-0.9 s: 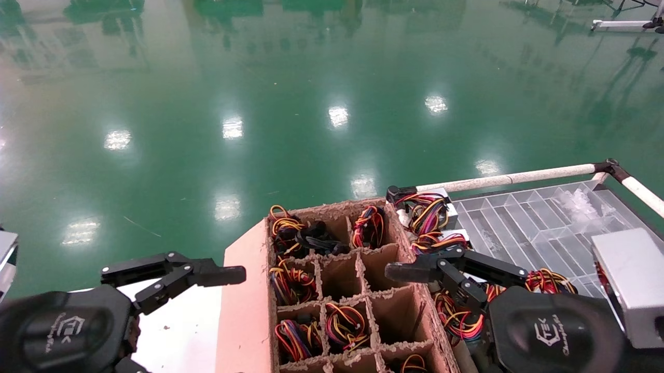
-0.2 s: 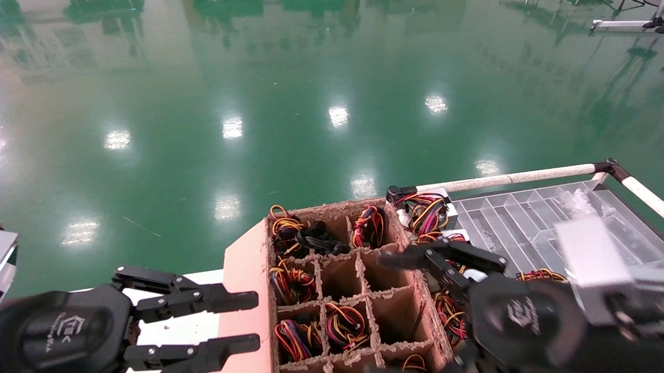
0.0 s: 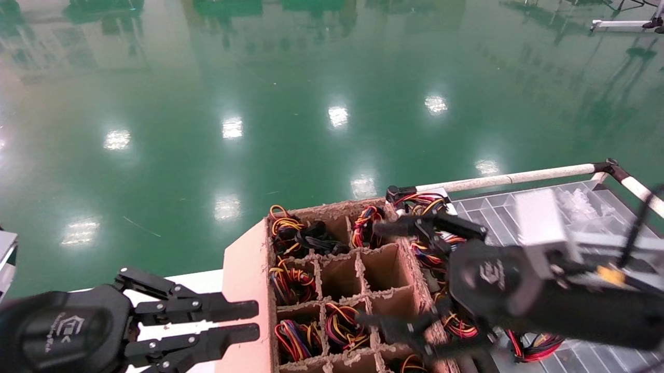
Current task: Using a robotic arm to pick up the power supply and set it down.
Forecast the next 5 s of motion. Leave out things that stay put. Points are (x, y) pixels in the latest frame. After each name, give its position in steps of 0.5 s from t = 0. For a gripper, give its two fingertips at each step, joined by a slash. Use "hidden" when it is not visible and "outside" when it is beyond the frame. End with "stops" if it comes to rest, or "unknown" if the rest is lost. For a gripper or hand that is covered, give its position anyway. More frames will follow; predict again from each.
grey power supply with coloured cables: (367, 242) (367, 242) (367, 242) (367, 242) (367, 242) (367, 241) (367, 236) (366, 232) (370, 192) (392, 127) (445, 120)
robot's left gripper: (256, 331)/(256, 305) (257, 321)/(257, 314) (257, 321)/(257, 314) (256, 332)/(256, 305) (248, 360)/(249, 284) outside/(239, 271) outside/(237, 268) stops
robot's right gripper: (364, 312)/(373, 244) (341, 270)/(349, 217) (351, 236)/(359, 191) (368, 233)/(362, 192) (368, 233)/(354, 197) (371, 230)/(358, 205) (370, 227)/(365, 216) (367, 200)/(366, 196) (373, 120)/(373, 115) (410, 41)/(411, 35) (473, 37)/(474, 31)

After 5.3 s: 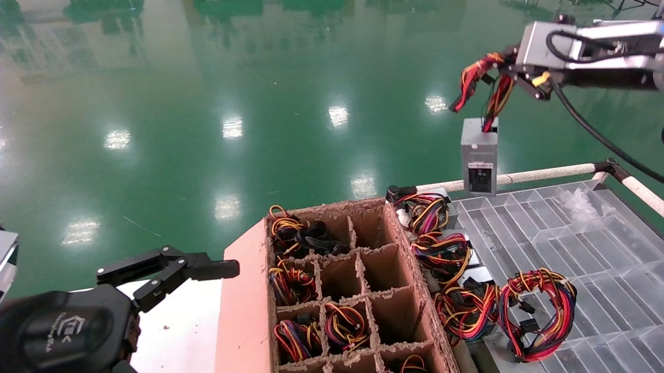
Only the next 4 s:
grey power supply with coloured cables: (480, 139) (461, 171) (456, 188) (460, 195) (461, 199) (461, 202) stops
robot's right gripper: (488, 71)/(489, 66) (465, 118)/(466, 114) (464, 134)/(466, 130) (474, 148)/(476, 144) (475, 147)/(479, 140) (483, 147)/(492, 127) (481, 141)/(501, 105) (453, 153)/(477, 113) (426, 182)/(449, 140)

